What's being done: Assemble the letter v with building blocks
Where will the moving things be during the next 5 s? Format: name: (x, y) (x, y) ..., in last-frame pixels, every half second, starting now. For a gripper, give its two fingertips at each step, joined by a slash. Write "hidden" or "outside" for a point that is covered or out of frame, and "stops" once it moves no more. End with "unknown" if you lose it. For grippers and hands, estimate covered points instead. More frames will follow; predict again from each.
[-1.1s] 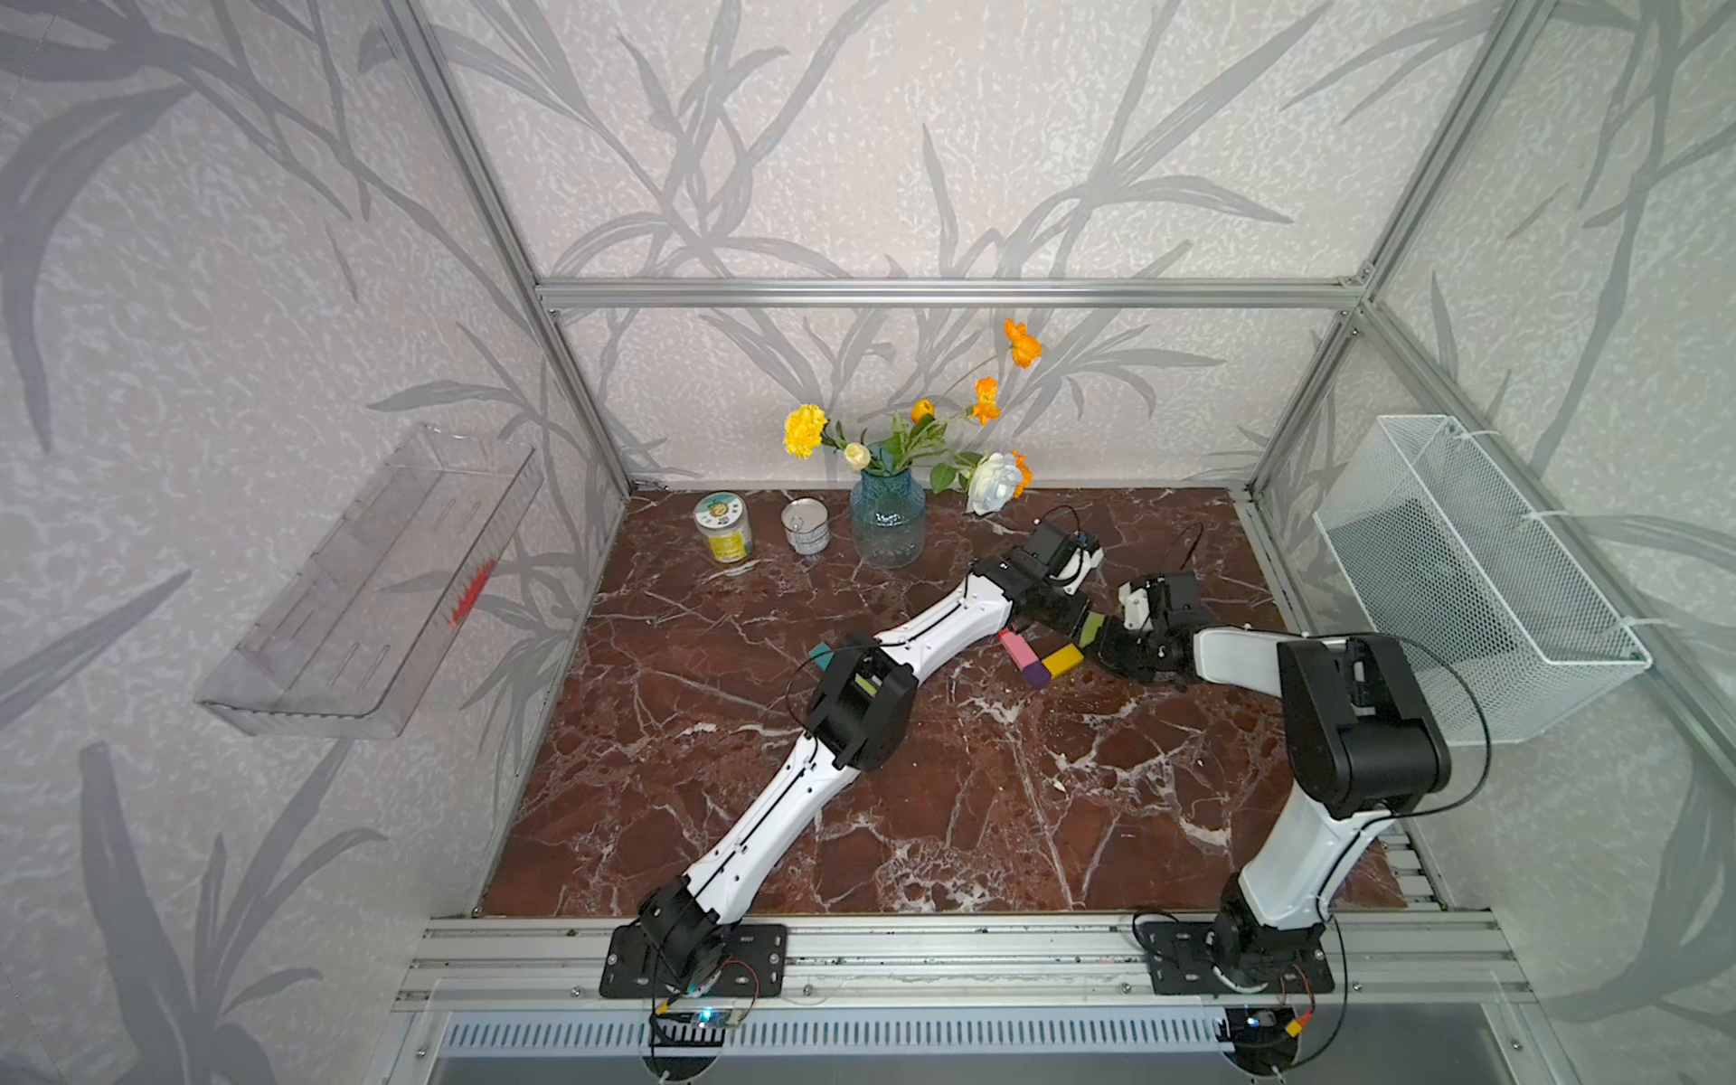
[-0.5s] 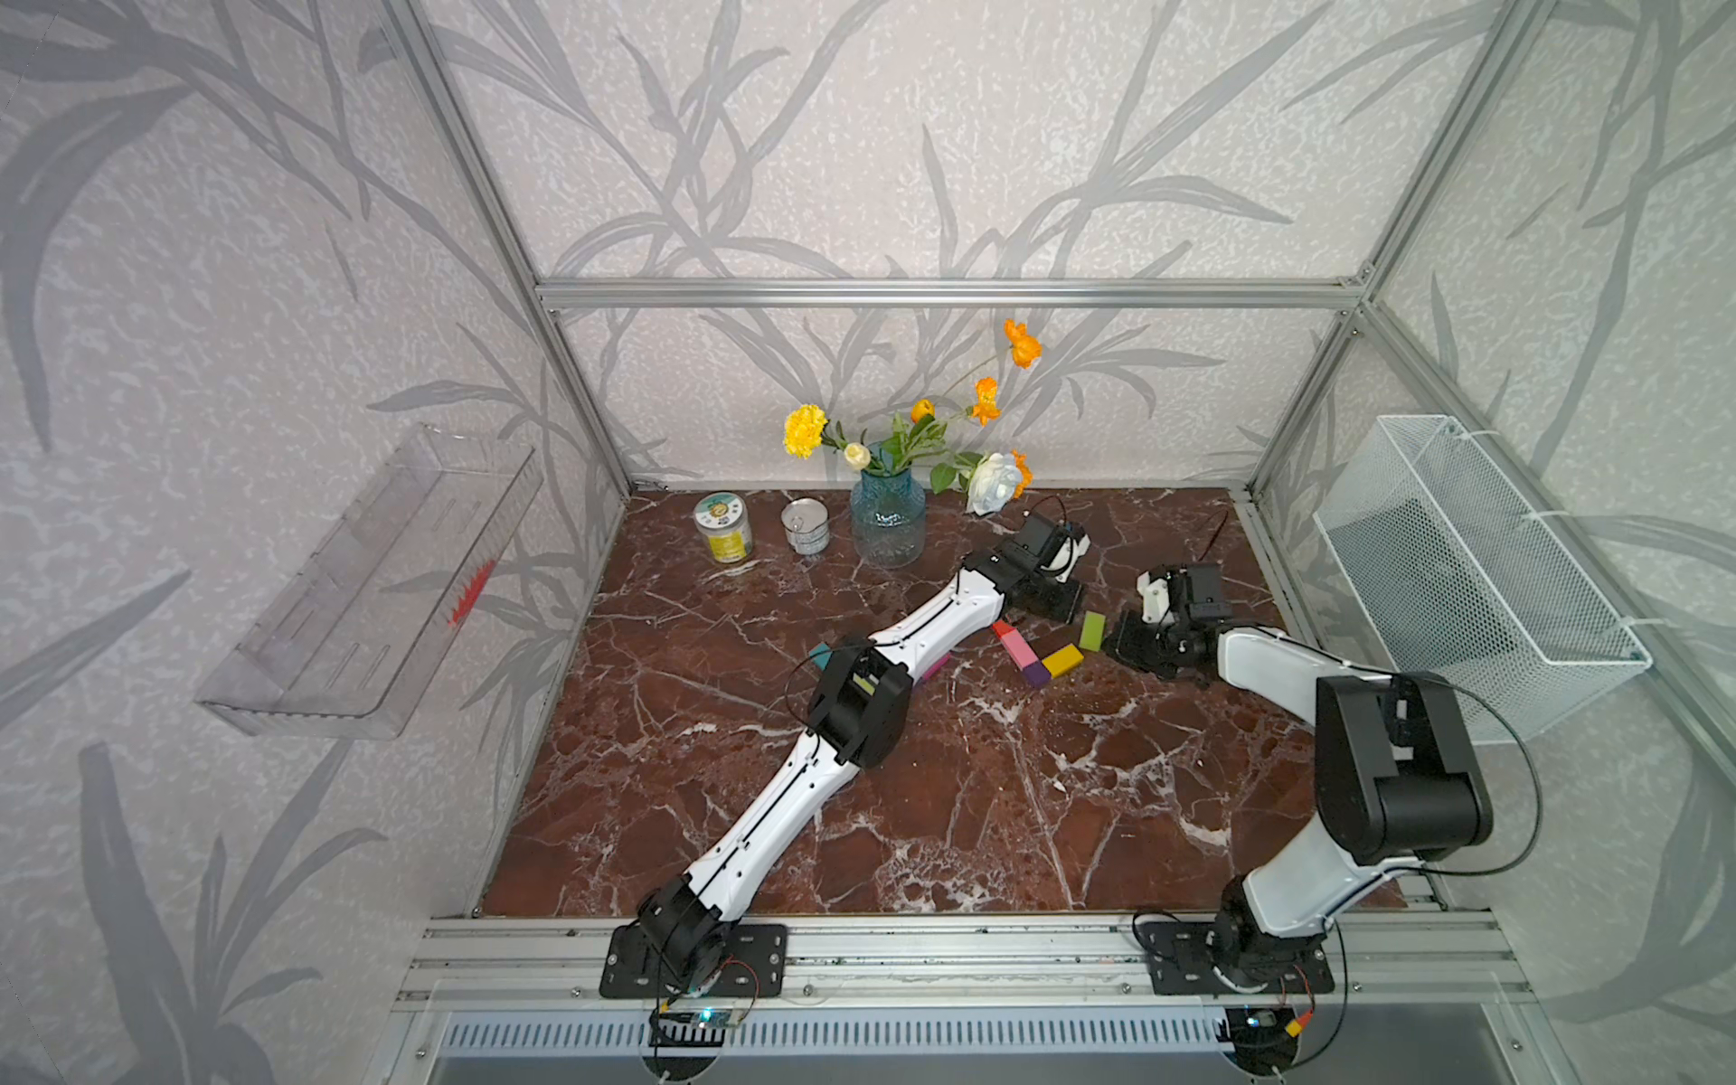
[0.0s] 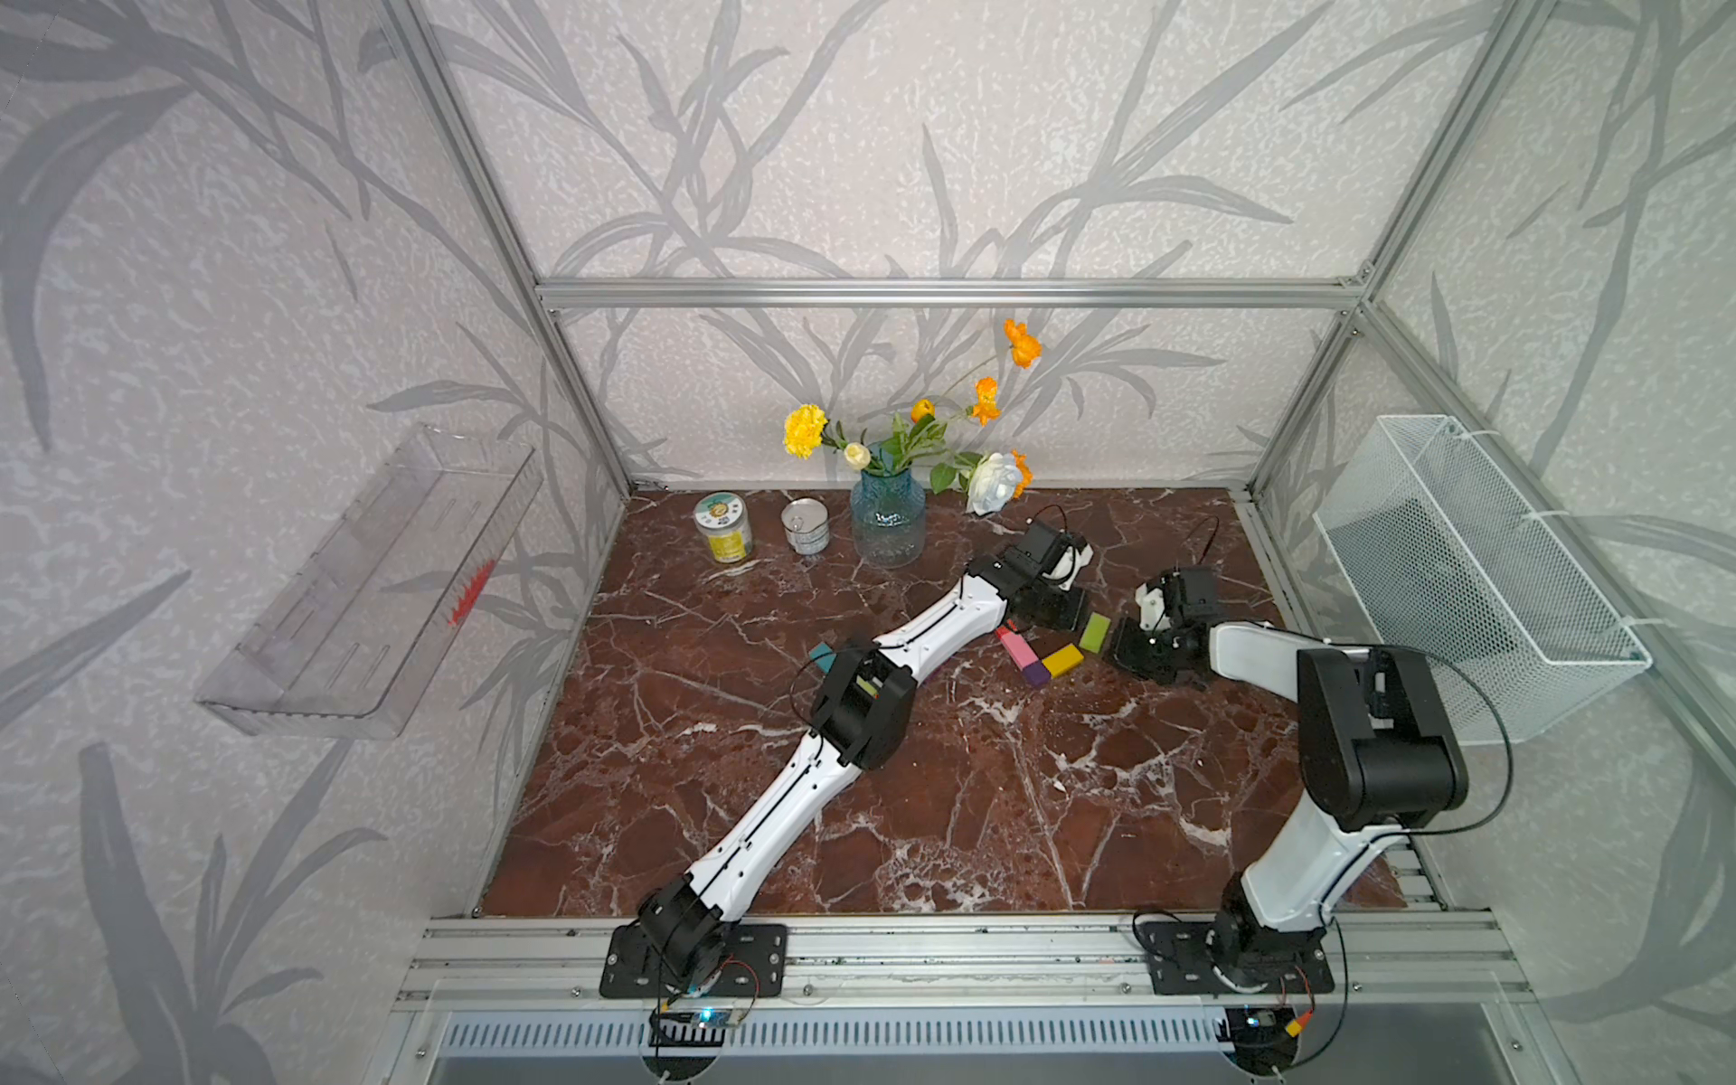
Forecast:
robot's left gripper: (1088, 620)/(1089, 620) (1097, 627)/(1098, 627) (1096, 622)/(1096, 622) (1108, 601)/(1108, 602) (1052, 658)/(1052, 659) (1018, 684)/(1018, 684) (1002, 707)/(1002, 707) (1005, 718)/(1005, 718) stops
robot's right gripper: (1105, 657)/(1107, 658) (1114, 656)/(1116, 657) (1126, 653)/(1127, 654) (1126, 611)/(1127, 612) (1116, 615)/(1118, 616) stops

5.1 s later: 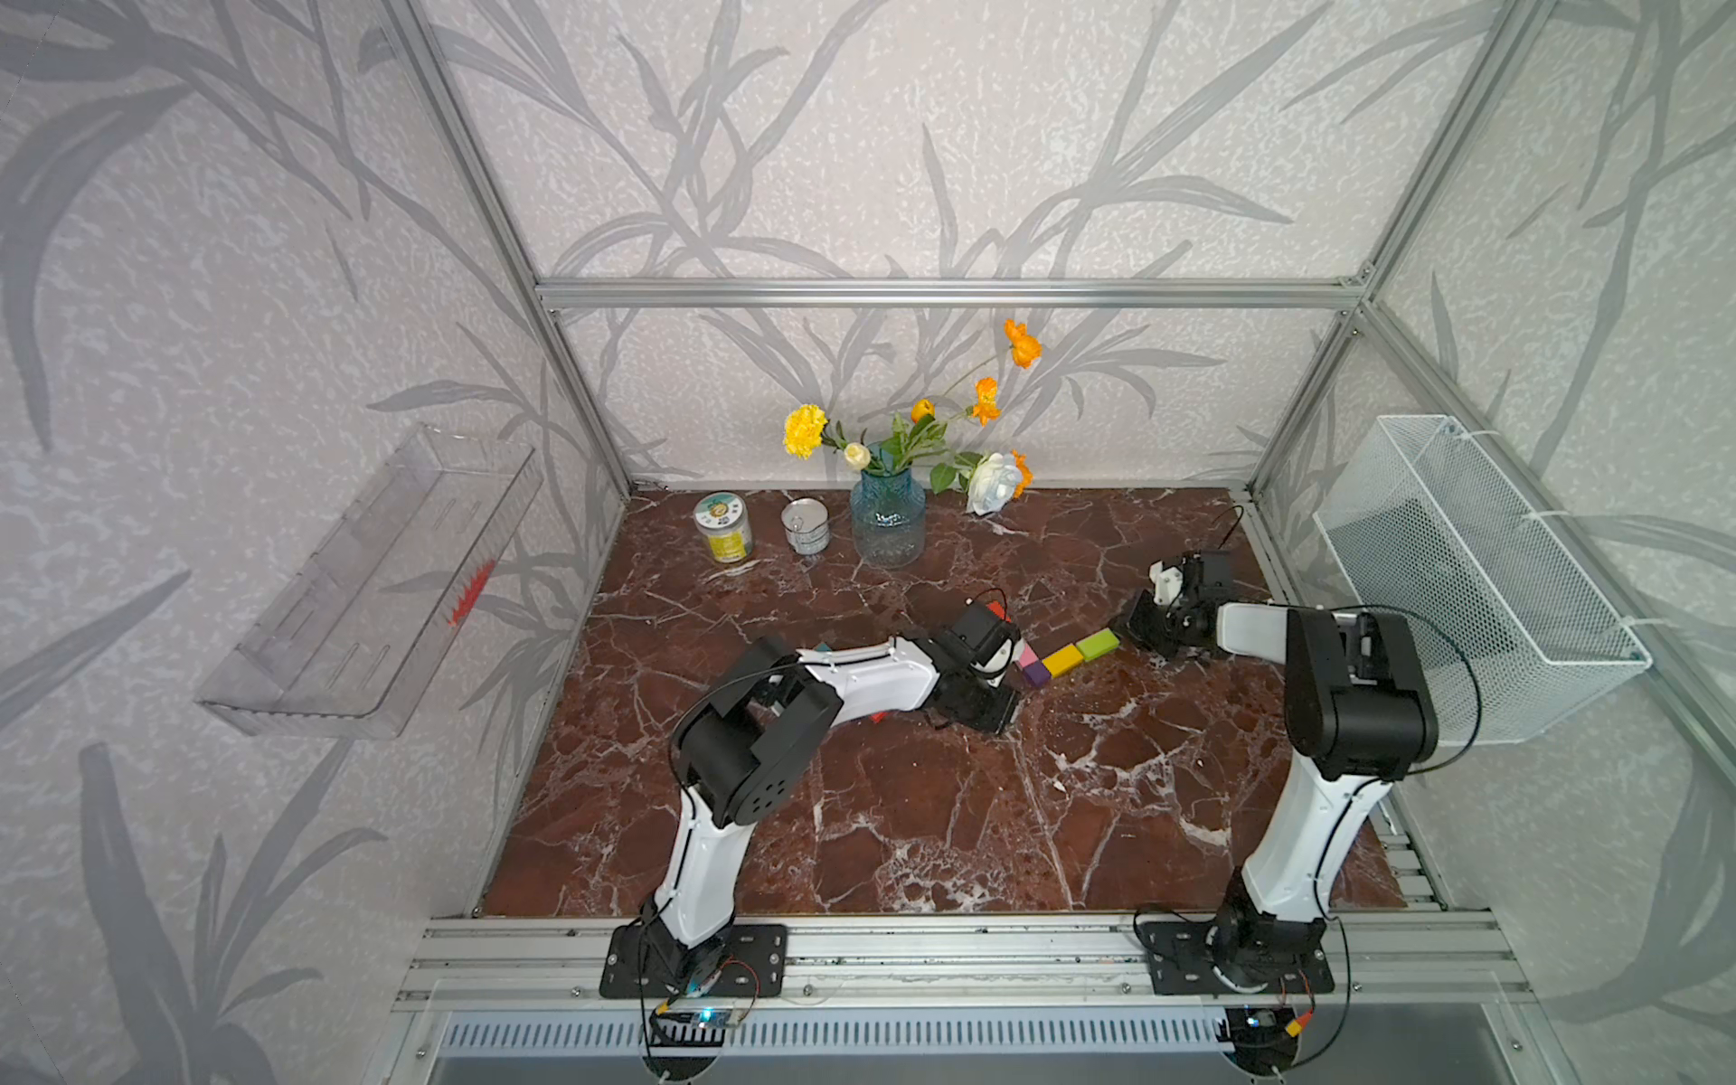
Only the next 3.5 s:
robot's left gripper: (1005, 722)/(1005, 723) (1006, 722)/(1006, 722) (1006, 722)/(1007, 723) (972, 655)/(993, 666) (733, 611)/(807, 610) (657, 650)/(725, 632) (667, 645)/(732, 629) (672, 644)/(737, 630)
robot's right gripper: (1107, 625)/(1108, 626) (1106, 625)/(1108, 626) (1104, 625)/(1105, 626) (1152, 556)/(1174, 565) (1128, 571)/(1195, 580) (1145, 621)/(1216, 626) (1124, 627)/(1193, 625) (1112, 634)/(1179, 626)

